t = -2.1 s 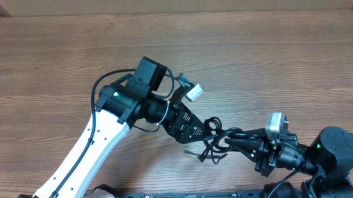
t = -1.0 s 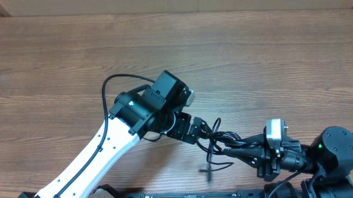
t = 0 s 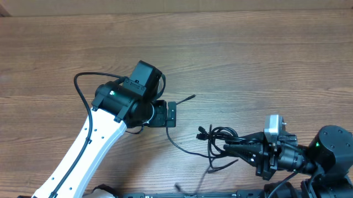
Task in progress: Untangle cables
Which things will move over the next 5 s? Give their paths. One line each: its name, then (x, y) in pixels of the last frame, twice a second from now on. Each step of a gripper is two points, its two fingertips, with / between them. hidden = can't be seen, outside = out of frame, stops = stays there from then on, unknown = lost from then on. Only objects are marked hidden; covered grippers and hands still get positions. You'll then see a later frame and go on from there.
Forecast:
tangled black cables: (214, 144) (214, 142) (217, 139) (217, 136) (220, 132) (224, 127) (226, 124) (228, 122) (230, 122) (230, 123) (229, 125)
robot's left gripper: (145, 121)/(175, 119) (174, 111)/(198, 118) (188, 104)/(208, 116) (187, 105)/(207, 117) (206, 112)/(223, 129) (186, 110)/(212, 118) (190, 108)/(213, 115) (208, 108)/(228, 120) (208, 118)/(227, 132) (215, 118)/(229, 136) (220, 116)/(234, 136)
robot's right gripper: (225, 143)/(226, 142) (227, 138)/(227, 137) (226, 139)/(226, 138) (228, 135)/(228, 135) (229, 135)/(229, 134) (232, 122)/(232, 122) (239, 110)/(239, 109) (236, 116)/(236, 115) (238, 115)/(238, 114) (239, 114)/(239, 113) (239, 119)/(239, 118)

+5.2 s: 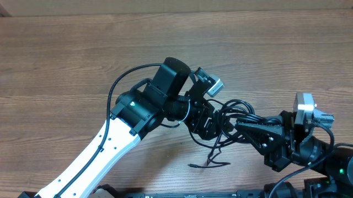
tangled black cables: (229, 125) (226, 129) (223, 133) (221, 136) (221, 133) (222, 130) (220, 121) (216, 116) (215, 116) (214, 117) (203, 119)
robot's left gripper: (214, 111)/(233, 129) (176, 115)/(202, 115) (144, 110)/(170, 98) (133, 107)/(158, 93) (160, 96)/(182, 94) (189, 106)/(207, 108) (206, 116)/(222, 115) (212, 107)/(225, 105) (216, 104)/(221, 103) (217, 103)/(221, 102) (212, 106)/(212, 106)
robot's right gripper: (238, 121)/(238, 120) (237, 124)/(237, 123) (235, 124)/(235, 123) (231, 127)/(231, 126) (230, 130)/(230, 129) (235, 119)/(235, 118) (234, 105)/(234, 104) (225, 96)/(226, 96) (223, 97)/(223, 97) (222, 98)/(222, 98) (218, 108)/(222, 103)

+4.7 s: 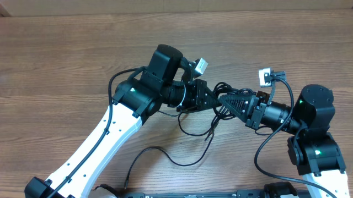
tangled black cables: (214, 117) (196, 121) (188, 121) (190, 120) (196, 121) (199, 123) (195, 125) (194, 122) (190, 122) (187, 122) (183, 120)
robot's left gripper: (220, 103)/(220, 102) (192, 110)/(192, 110) (178, 99)/(178, 99) (190, 110)/(190, 110) (199, 105)/(199, 105) (192, 104)/(192, 104) (181, 107)/(182, 107) (181, 102)/(181, 102) (181, 102)/(181, 101) (172, 104)/(172, 104) (153, 101)/(153, 101)
robot's right gripper: (221, 99)/(222, 98) (215, 113)/(225, 103) (216, 117)/(230, 107) (214, 133)/(221, 111) (216, 130)/(218, 121) (218, 124)/(218, 124) (218, 122)/(218, 121) (218, 118)/(218, 118) (218, 117)/(219, 117) (218, 116)/(218, 116) (215, 118)/(227, 105)

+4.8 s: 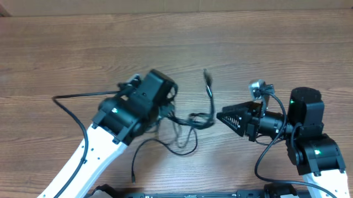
tangled black cables: (185, 122) (182, 116) (190, 105) (196, 98) (198, 98) (200, 97) (215, 108) (236, 98) (221, 98) (207, 99) (199, 103)
robot's left gripper: (158, 106)/(158, 106) (162, 93)/(162, 93) (192, 77)/(192, 77) (187, 63)/(187, 63) (198, 63)/(198, 63) (177, 86)/(203, 82) (176, 89)/(202, 91) (179, 86)/(205, 93) (217, 57)/(231, 83) (221, 57)/(231, 90) (218, 65)/(227, 99)
robot's right gripper: (218, 116)/(223, 109) (214, 115)/(226, 104) (213, 105)/(225, 104) (215, 100)/(227, 104) (219, 99)/(219, 99) (220, 100)/(220, 100) (237, 110)/(237, 110) (262, 95)/(262, 95) (273, 57)/(273, 57) (245, 78)/(245, 77) (233, 96)/(233, 96)

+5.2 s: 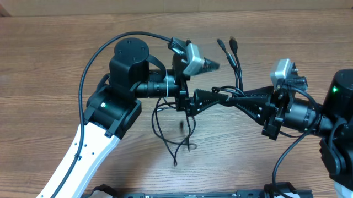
tangled black cables: (197, 106) (197, 102) (190, 92) (190, 89) (195, 95) (198, 100) (194, 101) (188, 100) (189, 101) (190, 103) (192, 104)
robot's left gripper: (219, 69)/(226, 95) (223, 83)/(223, 83) (202, 58)/(202, 58) (199, 54)/(200, 54) (210, 65)/(210, 65) (218, 70)/(218, 71) (212, 75)/(212, 75) (198, 66)/(199, 66) (211, 76)/(211, 76) (212, 77)/(212, 77) (209, 75)/(209, 75)
robot's right gripper: (232, 98)/(232, 97) (230, 95)/(231, 94) (225, 100)/(235, 86) (221, 91)/(234, 80) (220, 86)/(228, 74) (224, 83)/(224, 83) (223, 99)/(223, 99) (222, 116)/(225, 104) (220, 106)/(233, 87) (219, 102)/(231, 82) (219, 104)/(230, 85)

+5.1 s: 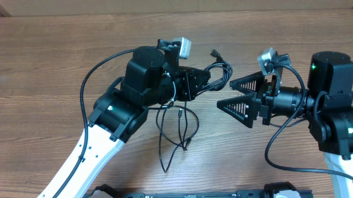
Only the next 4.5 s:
tangled black cables: (192, 105) (193, 105) (195, 105) (197, 105) (200, 105) (202, 104) (203, 103) (201, 102) stops
robot's left gripper: (208, 75)/(209, 75) (210, 77)/(210, 77) (215, 81)/(215, 81) (218, 77)/(218, 77) (222, 80)/(222, 80) (219, 76)/(219, 76) (220, 79)/(220, 79) (218, 76)/(218, 76) (213, 72)/(213, 72) (214, 75)/(214, 75)
robot's right gripper: (219, 104)/(230, 85) (219, 104)/(229, 85) (219, 104)/(230, 84) (220, 103)/(233, 86) (220, 100)/(234, 83) (226, 95)/(233, 89) (230, 91)/(230, 91) (225, 99)/(225, 99) (221, 114)/(226, 98) (226, 90)/(248, 84)

